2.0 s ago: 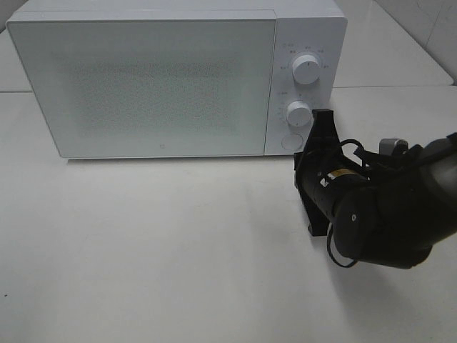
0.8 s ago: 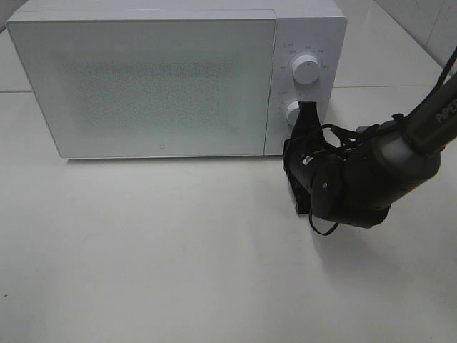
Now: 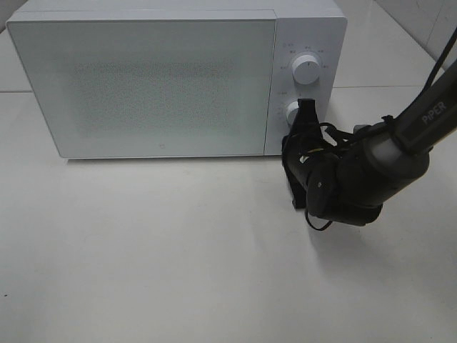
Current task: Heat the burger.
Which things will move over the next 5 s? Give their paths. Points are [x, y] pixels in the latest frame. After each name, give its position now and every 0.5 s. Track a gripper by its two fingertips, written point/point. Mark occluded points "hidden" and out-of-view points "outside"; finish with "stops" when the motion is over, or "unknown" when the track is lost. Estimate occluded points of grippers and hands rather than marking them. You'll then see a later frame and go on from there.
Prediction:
white microwave door: [146, 86] [146, 88] [127, 116] [91, 145] [71, 154] stops
right gripper: [288, 139]/[287, 145] [288, 138]/[287, 144] [288, 137]/[286, 143] [291, 135]/[290, 141] [295, 142]/[294, 148] [296, 163]/[297, 168] [281, 180]/[283, 185] [258, 169]/[277, 193] [268, 190]/[301, 220] [302, 220]/[330, 247] [296, 180]/[317, 233]

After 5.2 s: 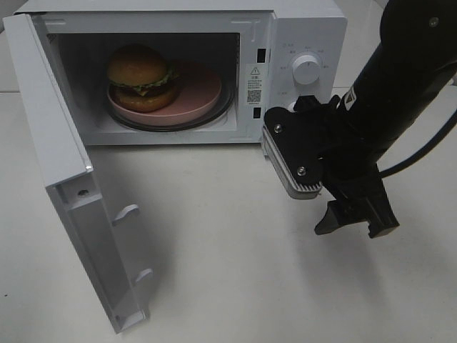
burger: [142, 78] [142, 78] [142, 78] [142, 78] [142, 78] [142, 78] [144, 77] [158, 74] [157, 79] [153, 81] [150, 85]
pink plate: [165, 94] [165, 94] [165, 94] [165, 94] [165, 94] [165, 94] [167, 93] [180, 93] [178, 97] [174, 99] [172, 102]
right gripper: [293, 170]/[316, 231] [258, 110]/[277, 165] [224, 84]/[239, 137] [200, 87]/[213, 140] [186, 87]/[194, 137] [179, 86]/[182, 132] [179, 89]/[182, 126] [182, 101]/[183, 111] [183, 105]/[184, 115] [187, 109]/[189, 118] [195, 116]/[197, 125]

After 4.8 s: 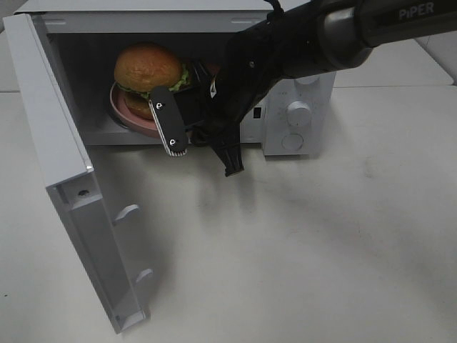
burger: [151, 81] [150, 92] [169, 106] [201, 125] [238, 134] [270, 141] [332, 136] [401, 128] [456, 121] hidden hidden
pink plate: [171, 99] [174, 108] [196, 121] [229, 144] [264, 157] [296, 169] [350, 168] [409, 164] [456, 160] hidden hidden
right gripper: [191, 112]/[193, 121] [204, 125]/[205, 134] [231, 141]/[233, 150] [267, 164]/[268, 173] [310, 180]/[312, 189] [356, 196]/[357, 204] outside outside outside outside outside

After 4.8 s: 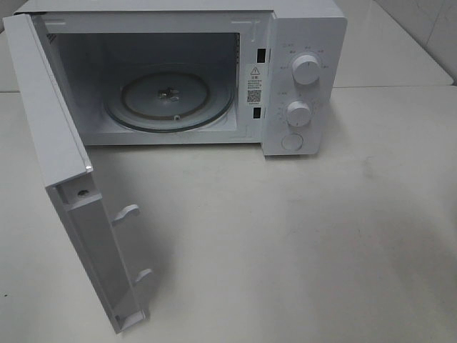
right gripper: outside outside outside outside outside outside [443, 263]/[440, 273] [443, 263]/[438, 276] [446, 247]/[421, 282] [446, 222]/[416, 263] [454, 219]/[427, 265]

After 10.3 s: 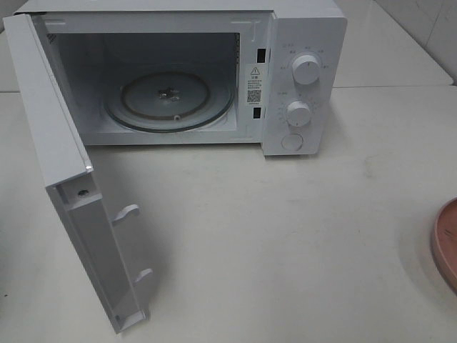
white microwave door: [70, 154] [70, 154] [88, 146] [112, 136] [129, 120] [140, 100] [146, 90] stops
left gripper: outside outside outside [79, 123]/[83, 129] [100, 115]/[105, 119] [141, 99]/[147, 101] [176, 84]/[183, 85] [195, 76]/[202, 78] [205, 71]/[212, 72] [189, 100]/[206, 103] [124, 155]/[170, 161]

